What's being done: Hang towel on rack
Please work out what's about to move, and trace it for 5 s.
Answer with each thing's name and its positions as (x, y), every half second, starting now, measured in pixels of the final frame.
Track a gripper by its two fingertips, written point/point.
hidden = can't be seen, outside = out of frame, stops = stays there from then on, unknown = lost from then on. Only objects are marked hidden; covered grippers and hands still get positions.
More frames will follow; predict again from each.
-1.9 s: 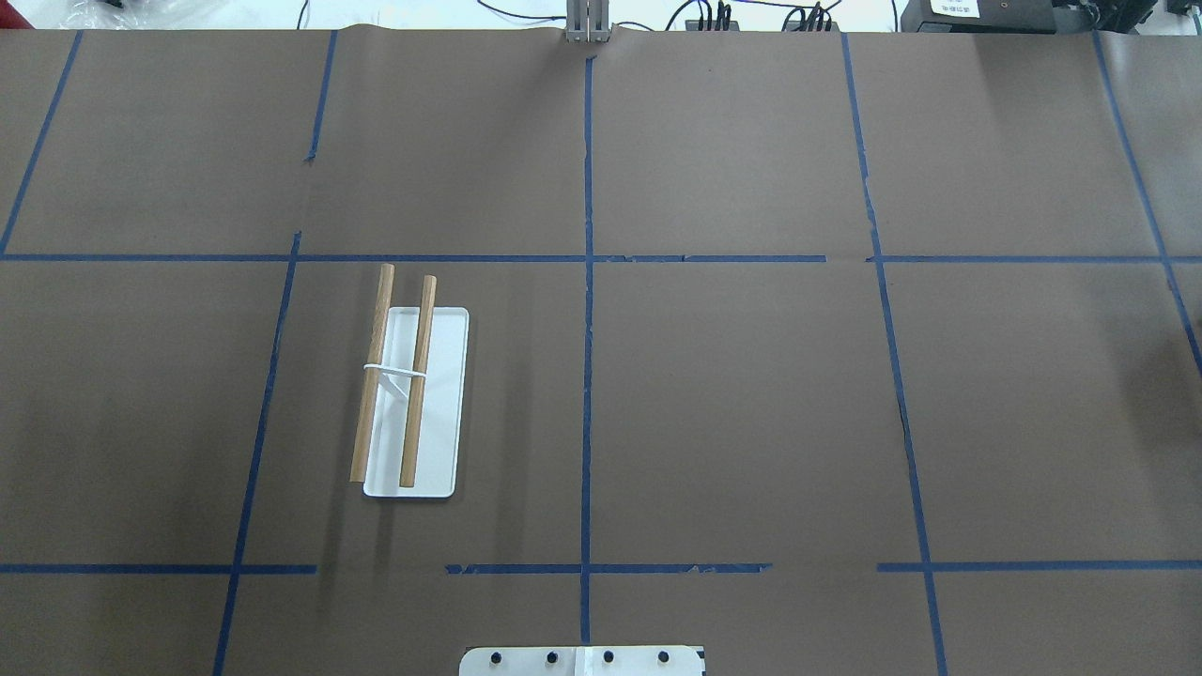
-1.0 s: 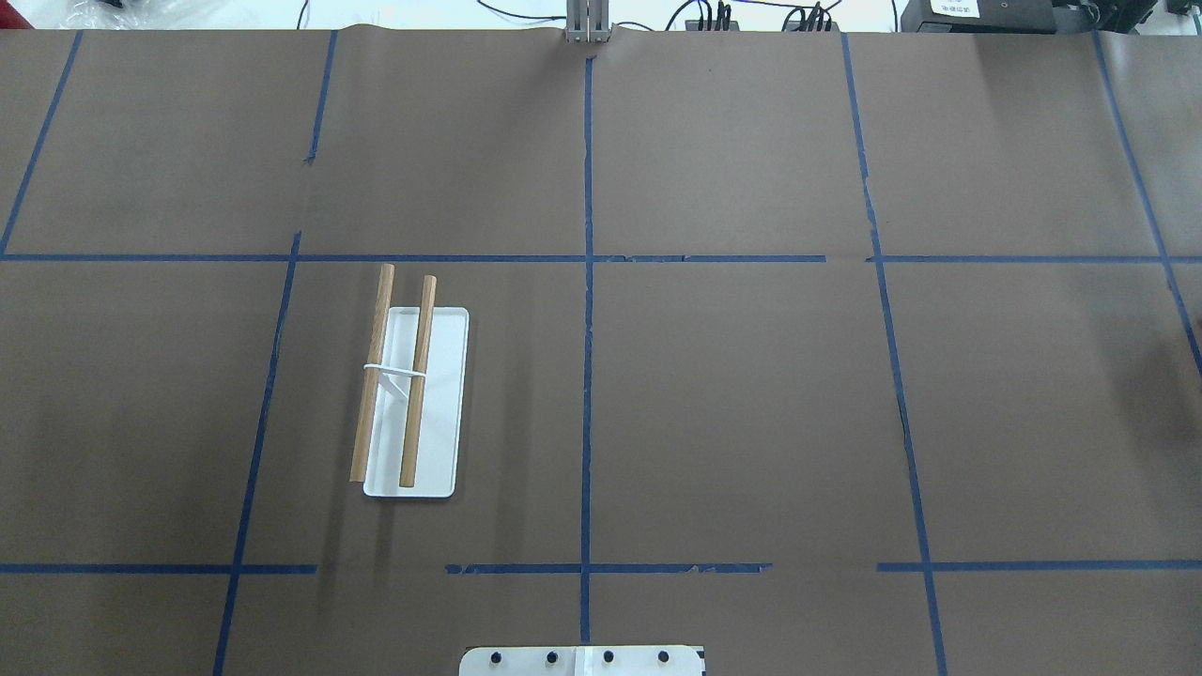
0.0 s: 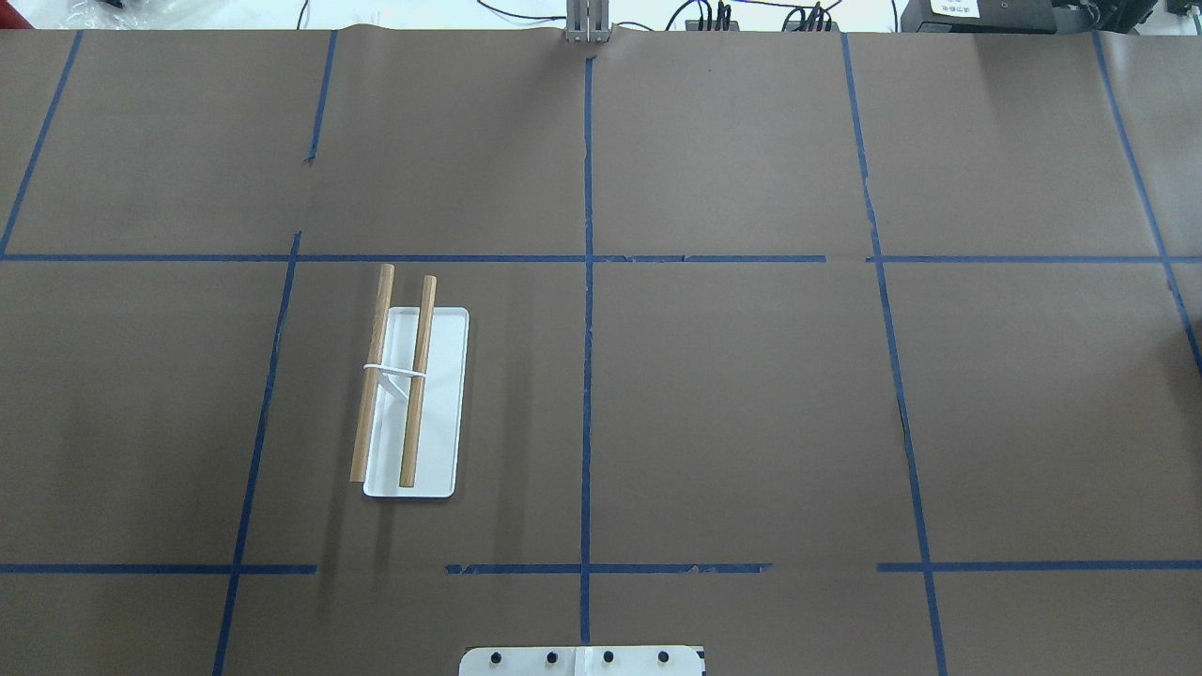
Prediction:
purple towel: hidden hidden hidden hidden hidden hidden hidden (731, 177) (678, 222) (618, 273) (592, 295)
robot's left gripper: outside outside outside outside outside outside (31, 111)/(99, 101) (229, 103)/(290, 69) (369, 148)/(431, 108) (476, 192)/(538, 158) (514, 202)/(575, 171)
robot's right gripper: outside outside outside outside outside (1197, 105)/outside (964, 81)/(969, 81) (748, 164)/(753, 164) (622, 257)/(628, 256) (600, 280)/(606, 277) (595, 290)/(601, 287)

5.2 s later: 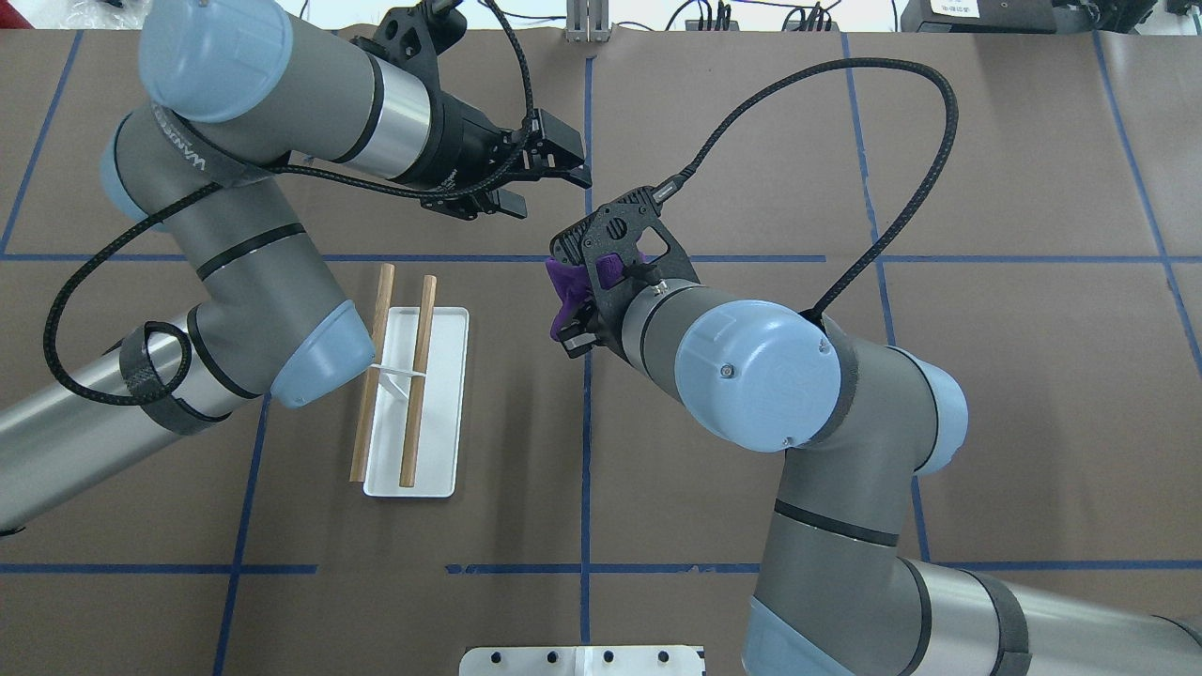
purple towel: (588, 299) (578, 302) (577, 302) (577, 303) (577, 304) (569, 307) (545, 315) (571, 312) (575, 295) (545, 302) (487, 329)
robot's left gripper: (525, 206)/(584, 178) (545, 228)/(604, 205) (560, 249)/(614, 229) (568, 256)/(616, 240) (590, 252)/(595, 250) (592, 253)/(593, 252) (593, 252)/(594, 252) (593, 242)/(595, 241) (595, 220)/(596, 219) (549, 188)/(550, 186) (482, 252)/(482, 251)
robot's right gripper: (591, 294)/(597, 290) (581, 298)/(586, 294) (579, 298)/(584, 295) (579, 299)/(585, 295) (581, 301)/(586, 297) (580, 306)/(588, 301) (567, 346)/(632, 302) (643, 397)/(719, 340) (785, 356)/(861, 307) (947, 266)/(1020, 222) (1035, 214)/(1107, 181)

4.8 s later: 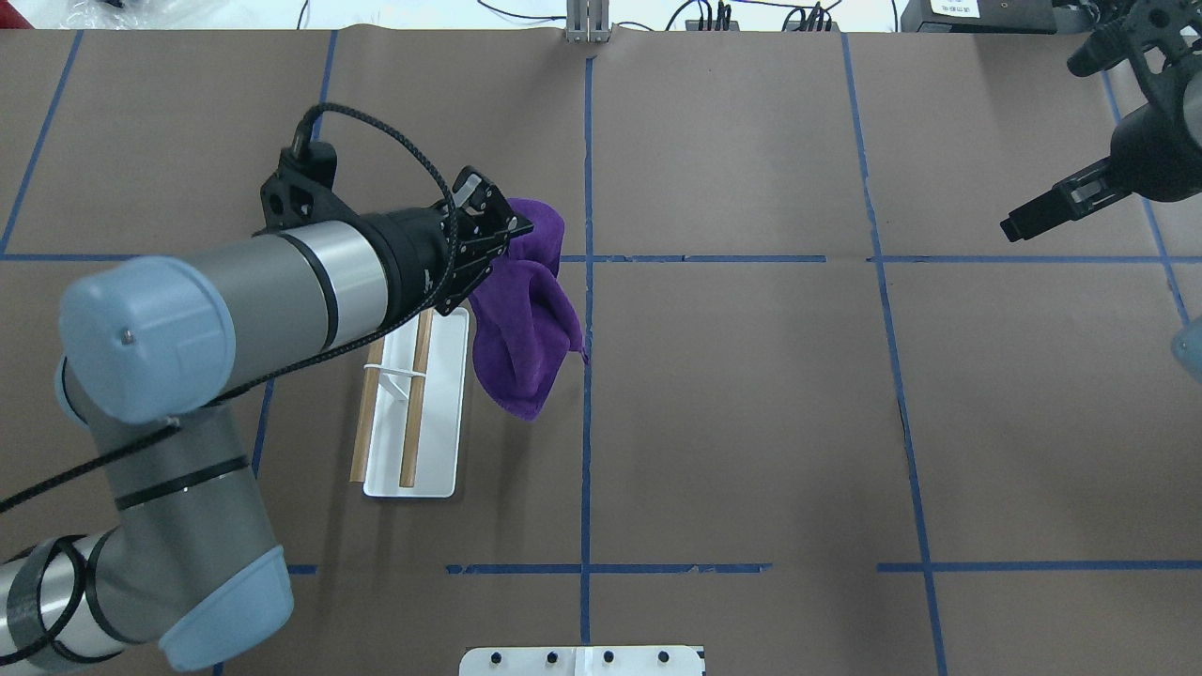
purple towel: (522, 310) (446, 348) (419, 354) (404, 351) (416, 356) stops
robot's left gripper: (520, 225)/(520, 223) (411, 276)/(411, 275) (324, 295)/(325, 293) (293, 310)/(293, 308) (288, 332)/(301, 308) (230, 344)/(281, 302) (61, 260)/(132, 241) outside outside outside outside
robot's right gripper: (1006, 228)/(1078, 191) (1056, 212)/(1127, 182) (1060, 212)/(1132, 183) (1060, 210)/(1132, 180) (1072, 213)/(1145, 185) (1119, 231)/(1199, 210) (1162, 227)/outside outside outside outside outside

